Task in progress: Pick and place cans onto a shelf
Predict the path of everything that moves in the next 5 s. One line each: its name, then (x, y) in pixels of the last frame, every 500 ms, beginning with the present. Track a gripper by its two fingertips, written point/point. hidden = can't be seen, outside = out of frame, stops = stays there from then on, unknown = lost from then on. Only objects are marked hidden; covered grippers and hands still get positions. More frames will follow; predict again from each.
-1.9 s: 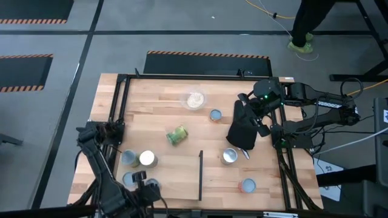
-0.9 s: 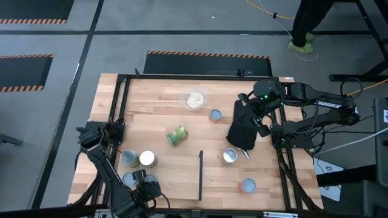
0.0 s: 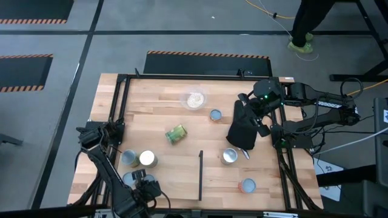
robot's left gripper: (151, 185)/(152, 188) (156, 186)/(156, 188) (167, 181)/(168, 184) (181, 157)/(181, 160) (188, 134)/(187, 136) (188, 116)/(188, 119) (197, 118)/(196, 122) (192, 125)/(191, 129) (188, 128)/(187, 131) (183, 131)/(182, 135) (180, 132)/(179, 135)

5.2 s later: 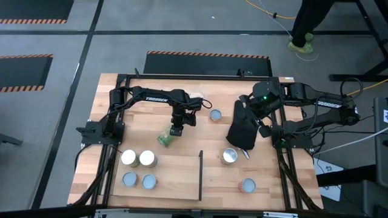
green-labeled can: (168, 136) (166, 134) (175, 129) (191, 125) (207, 124) (217, 128) (219, 133) stops
robot's left gripper: (179, 133)/(179, 134) (178, 133)/(178, 133) (187, 129)/(187, 129) (202, 122)/(202, 122) (217, 122)/(217, 122) (226, 128)/(226, 128) (225, 135)/(225, 135) (223, 136)/(223, 136) (223, 135)/(222, 138) (227, 129)/(227, 133) (230, 124)/(229, 128)
robot's right gripper: (239, 128)/(237, 125) (239, 128)/(237, 125) (239, 128)/(237, 125) (239, 128)/(237, 125) (248, 125)/(247, 121) (243, 129)/(242, 125) (240, 130)/(239, 127) stops

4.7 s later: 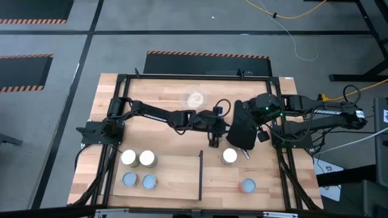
green-labeled can: (217, 134) (217, 134) (217, 134) (217, 134) (217, 134) (218, 134) (219, 133) (218, 130) (204, 127) (180, 139) (172, 154)
robot's left gripper: (231, 127)/(231, 131) (221, 121)/(219, 124) (211, 125)/(209, 128) (213, 132)/(210, 133) (214, 131)/(211, 132) (215, 132)/(212, 133) (213, 133)/(213, 133) (214, 133)/(214, 133) (201, 130)/(201, 130) (178, 142)/(178, 142) (169, 158)/(169, 158)

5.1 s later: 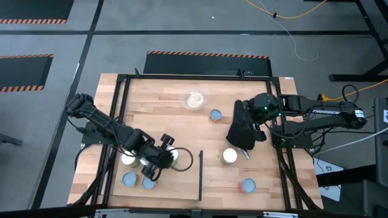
robot's left gripper: (169, 160)/(169, 160) (167, 166)/(167, 166) (165, 166)/(165, 166) (164, 167)/(164, 167) (165, 165)/(164, 168) (166, 166)/(165, 168) (171, 160)/(170, 162) (183, 141)/(182, 143) (185, 137)/(184, 140) stops
robot's right gripper: (238, 129)/(237, 126) (237, 129)/(236, 126) (237, 129)/(236, 126) (237, 129)/(236, 126) (237, 129)/(236, 126) (237, 129)/(236, 126) (236, 129)/(235, 125) (226, 103)/(227, 100) (221, 105)/(223, 103) (220, 111)/(222, 109) (219, 113)/(221, 111)

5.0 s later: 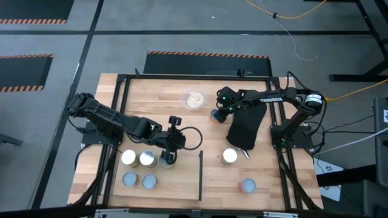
small orange can with blue-gray lid: (215, 115) (216, 117) (206, 115) (196, 122) (196, 127) (196, 132) (196, 136) (196, 137) stops
robot's left gripper: (185, 137)/(184, 140) (185, 137)/(184, 140) (188, 140)/(187, 142) (193, 133)/(193, 137) (197, 133)/(196, 138) (195, 139)/(194, 144) (195, 139)/(194, 144) (196, 137)/(195, 143) (194, 140)/(193, 145) (193, 144)/(193, 146) (193, 145)/(193, 145)
robot's right gripper: (219, 113)/(221, 111) (219, 113)/(219, 113) (208, 111)/(208, 111) (199, 117)/(199, 117) (197, 127)/(197, 127) (195, 129)/(195, 128) (194, 131)/(194, 131) (194, 132)/(194, 131) stops

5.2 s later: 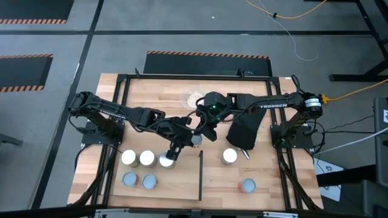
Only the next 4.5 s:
small orange can with blue-gray lid: (195, 140) (191, 148) (186, 156) (181, 166) (175, 177) (170, 186) stops
robot's left gripper: (193, 144)/(193, 145) (193, 145)/(193, 145) (190, 155)/(190, 155) (177, 179)/(177, 179) (169, 193)/(169, 193) (171, 194)/(171, 195) (170, 193)/(170, 194) (170, 193)/(169, 194) (170, 192)/(169, 195) (172, 189)/(171, 193)
robot's right gripper: (195, 135)/(195, 134) (196, 131)/(196, 129) (215, 119)/(215, 117) (219, 130)/(218, 127) (220, 143)/(219, 140) (220, 143)/(219, 140) (219, 143)/(218, 140) (219, 143)/(218, 140) (219, 144)/(218, 140) (226, 158)/(224, 155)

